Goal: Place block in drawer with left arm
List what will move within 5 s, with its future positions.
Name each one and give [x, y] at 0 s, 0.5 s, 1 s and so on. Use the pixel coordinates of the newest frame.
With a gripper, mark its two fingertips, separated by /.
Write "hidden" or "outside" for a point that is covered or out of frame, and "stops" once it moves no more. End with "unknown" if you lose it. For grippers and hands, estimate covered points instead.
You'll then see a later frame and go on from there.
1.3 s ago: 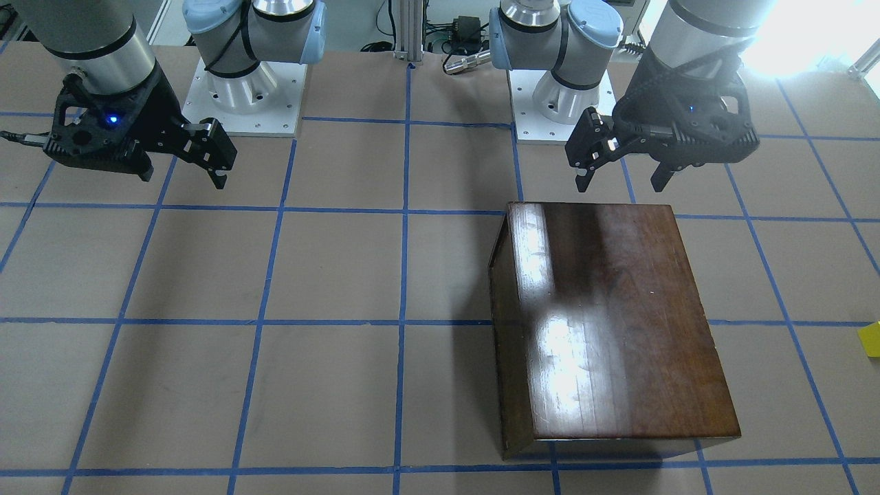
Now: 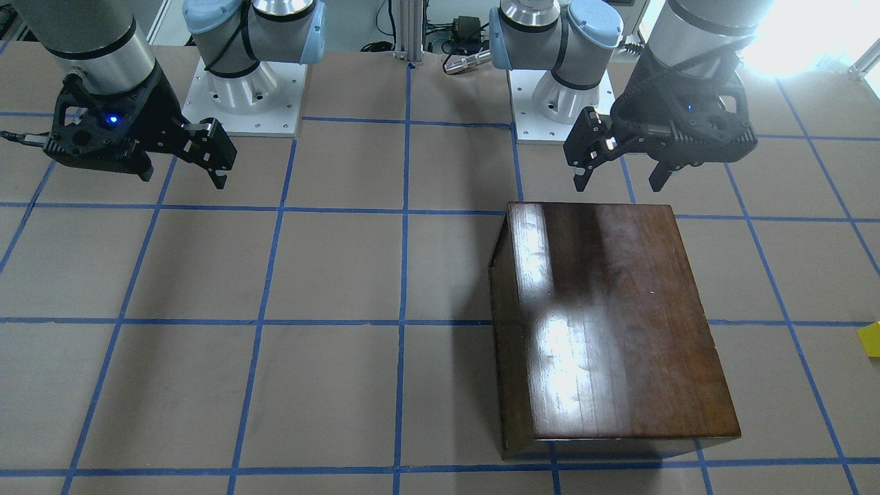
robot's left gripper: [648, 188]/[580, 188] [649, 188]/[579, 188] [654, 187]/[585, 187] [702, 194]/[636, 200] [781, 226]/[717, 226] [805, 265]/[746, 256] [796, 290]/[745, 278] [771, 311]/[726, 296] [754, 323]/[712, 308] [740, 329]/[702, 317] [732, 330]/[696, 321]

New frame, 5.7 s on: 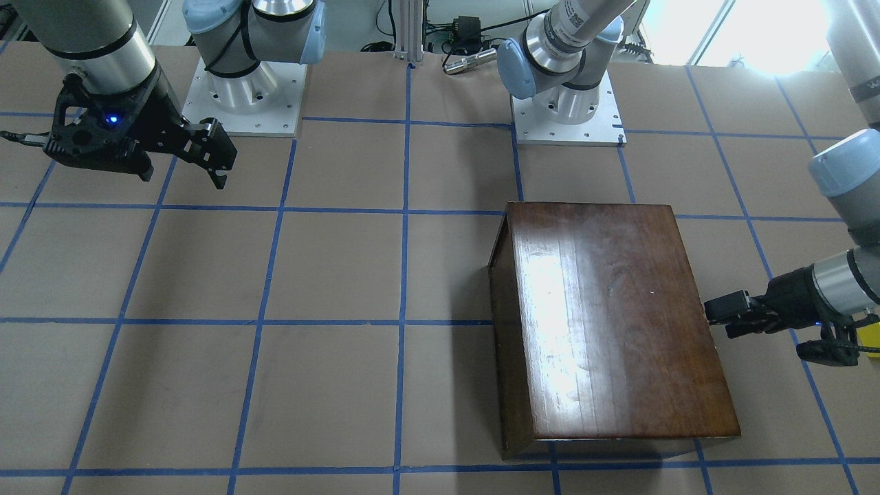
wooden drawer with metal handle: hidden [626, 326] [635, 326] [645, 326] [656, 326] [668, 326] [680, 326] [688, 326] stops
robot's left gripper: [724, 332]/[690, 325] [723, 334]/[689, 327] [734, 337]/[699, 330] [750, 334]/[716, 328] [760, 332]/[726, 326] [777, 327]/[742, 321] [791, 322]/[755, 316] [798, 320]/[761, 314] [807, 316]/[768, 311] [814, 312]/[775, 307] [847, 304]/[801, 300]

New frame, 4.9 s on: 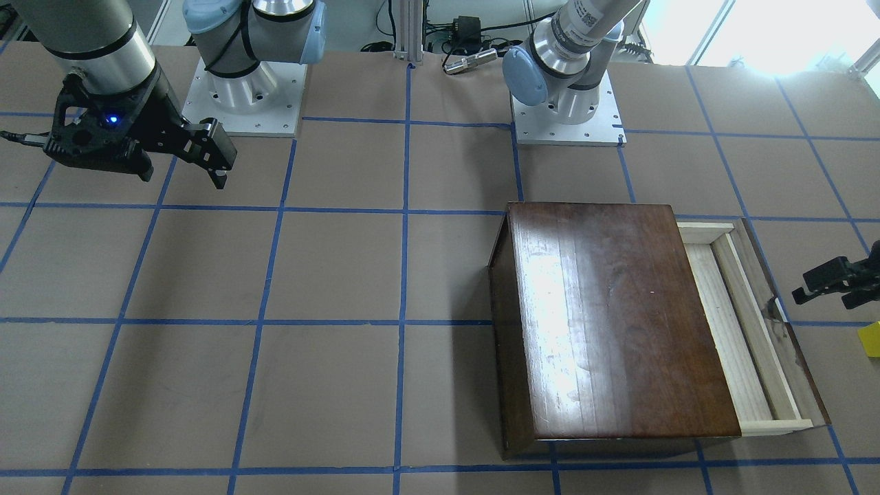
robot's left gripper: [840, 305]/[795, 300] outside/[843, 305] outside outside outside outside/[871, 343] outside/[867, 341] outside/[871, 343] outside outside outside

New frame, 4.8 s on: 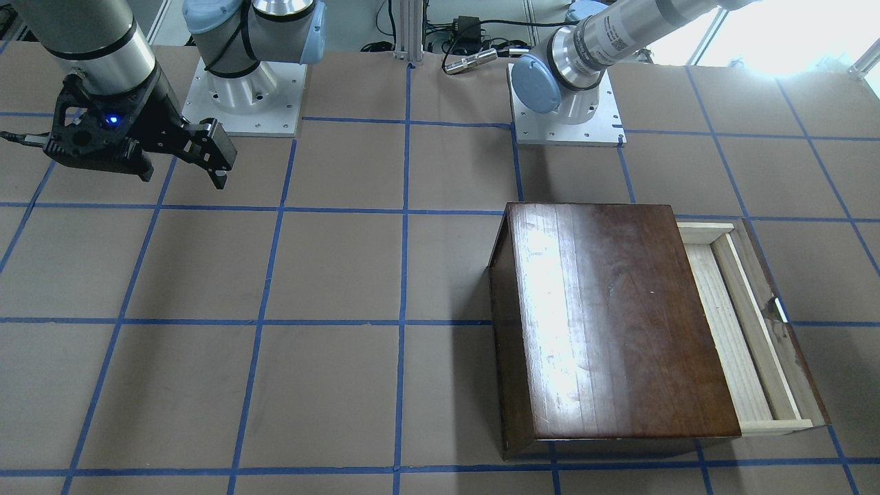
yellow block: hidden [862, 256] [832, 262] [780, 273] [759, 286] [743, 300] [733, 308] stops
robot's left gripper: outside outside/[876, 268] [846, 269]/[815, 268] [792, 283]/[762, 283] [767, 301]/[738, 302] [750, 313]/[722, 314] [742, 317]/[715, 317] [750, 317]/[715, 318] [772, 305]/[724, 305] [783, 267]/[730, 266] [780, 219]/[721, 216]

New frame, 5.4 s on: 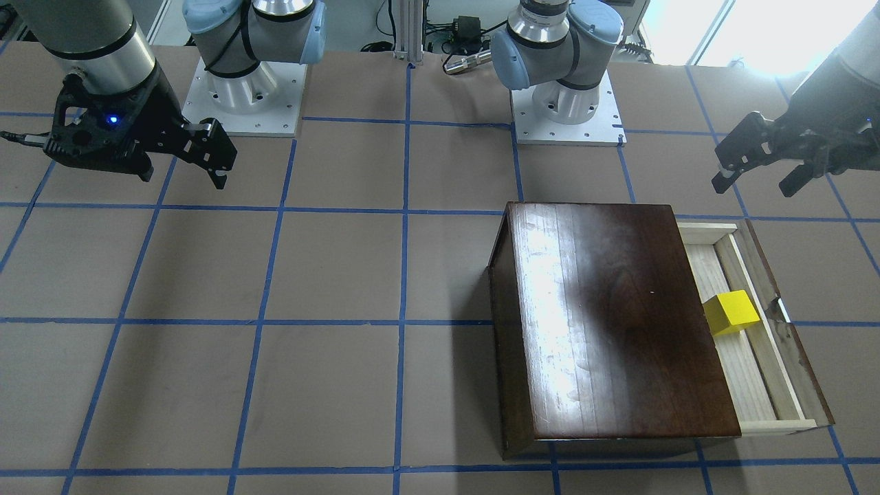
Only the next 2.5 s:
robot's left gripper: [778, 193]/[716, 190] [750, 185]/[687, 184] [685, 187]/[622, 190] [661, 191]/[597, 195] [667, 195]/[602, 198] [669, 197]/[603, 200]

